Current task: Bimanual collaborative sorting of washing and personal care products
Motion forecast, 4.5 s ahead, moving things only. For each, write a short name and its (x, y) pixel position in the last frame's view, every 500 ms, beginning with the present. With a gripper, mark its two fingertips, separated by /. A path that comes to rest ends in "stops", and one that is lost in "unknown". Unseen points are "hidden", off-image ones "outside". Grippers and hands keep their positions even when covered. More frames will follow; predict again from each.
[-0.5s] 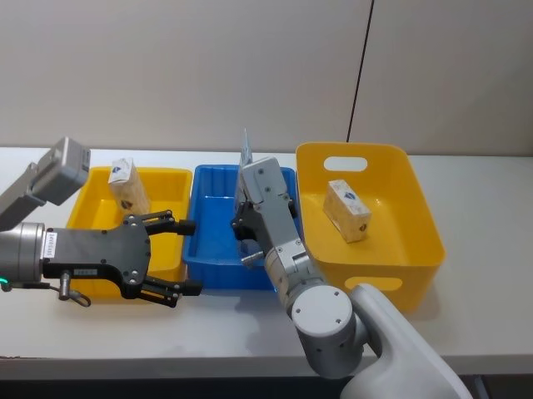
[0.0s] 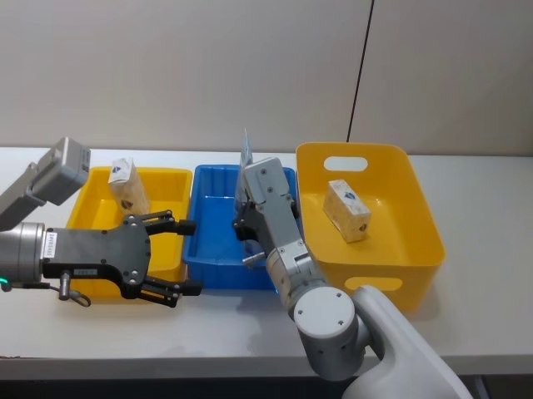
pale blue refill pouch: (252, 212) (250, 200) (248, 189) (246, 177) (278, 170) (310, 163) (337, 167) (373, 235) (387, 251) (381, 243)
robot's right gripper: (250, 190)/(252, 189) (249, 186)/(251, 185) (246, 173)/(248, 173) (248, 140)/(250, 139) (275, 121)/(277, 121) (321, 122)/(323, 121) (350, 130)/(352, 130) (366, 146)/(374, 144) (360, 147)/(394, 140) (339, 146)/(397, 133)

